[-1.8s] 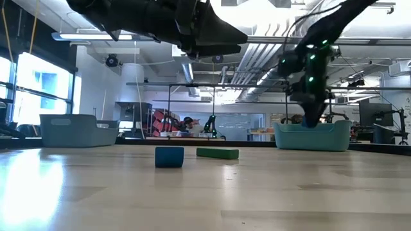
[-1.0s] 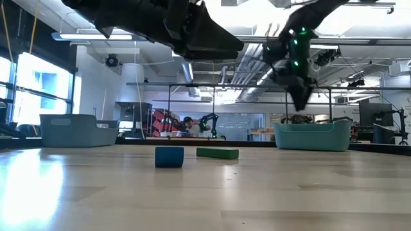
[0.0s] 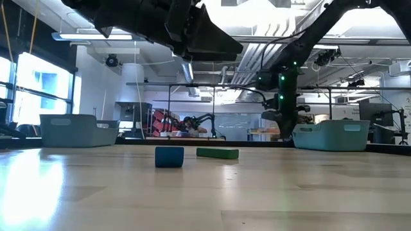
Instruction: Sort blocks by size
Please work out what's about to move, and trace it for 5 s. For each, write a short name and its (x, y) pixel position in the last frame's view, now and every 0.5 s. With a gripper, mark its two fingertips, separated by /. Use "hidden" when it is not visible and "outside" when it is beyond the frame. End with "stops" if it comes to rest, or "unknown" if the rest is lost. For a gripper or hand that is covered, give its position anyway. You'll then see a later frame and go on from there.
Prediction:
long green block: (218, 153) (218, 153) (218, 153) (218, 153) (219, 153) (220, 140) (220, 114) hidden hidden hidden hidden
robot's left gripper: (237, 56)/(242, 50) (231, 63)/(238, 59) (198, 53)/(201, 53) (216, 100)/(206, 96) (224, 155)/(216, 155) (217, 166)/(213, 165) (210, 104)/(209, 102) outside outside outside outside
robot's right gripper: (283, 138)/(286, 137) (266, 113)/(268, 112) (246, 80)/(246, 81) (277, 66)/(278, 67) (274, 70)/(276, 71) (275, 70)/(276, 71) (275, 70)/(276, 72) (274, 70)/(276, 72) (273, 70)/(275, 71) (268, 80)/(266, 82) (200, 112)/(192, 109)

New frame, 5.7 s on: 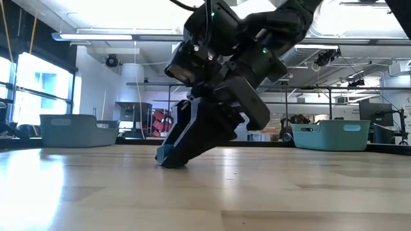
short blue block: (170, 156) (252, 131) hidden hidden hidden hidden hidden hidden hidden hidden hidden
robot's left gripper: outside outside (196, 55)/(208, 50) (225, 77)/(236, 69) (207, 54)/(218, 49) (169, 47)/(173, 34) (147, 48)/(149, 33) (125, 52)/(122, 38) (113, 62)/(106, 51) (107, 59)/(101, 48) (106, 63)/(102, 50)
robot's right gripper: (168, 166)/(160, 162) (243, 139)/(238, 135) (302, 105)/(309, 104) (318, 133)/(327, 131) (302, 108)/(311, 110) (319, 53)/(307, 70) (359, 16)/(332, 36) (352, 30)/(329, 49) (345, 44)/(326, 61) (335, 34)/(321, 50) (331, 50)/(319, 63)

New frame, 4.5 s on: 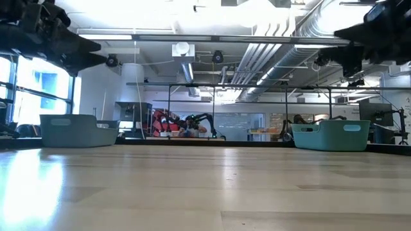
robot's left gripper: (107, 59)/(101, 48) (106, 63)/(102, 50) (107, 64)/(101, 55) (110, 60)/(100, 52) (110, 61)/(100, 53) (110, 62)/(100, 52) (107, 58)/(103, 56) stops
robot's right gripper: (335, 34)/(321, 50) (331, 50)/(319, 63) (332, 50)/(319, 63) (332, 50)/(319, 63) (332, 50)/(319, 63) (332, 50)/(319, 63) (332, 50)/(319, 63) (332, 50)/(319, 63) (332, 50)/(319, 63) (334, 53)/(321, 57) (330, 56)/(329, 56)

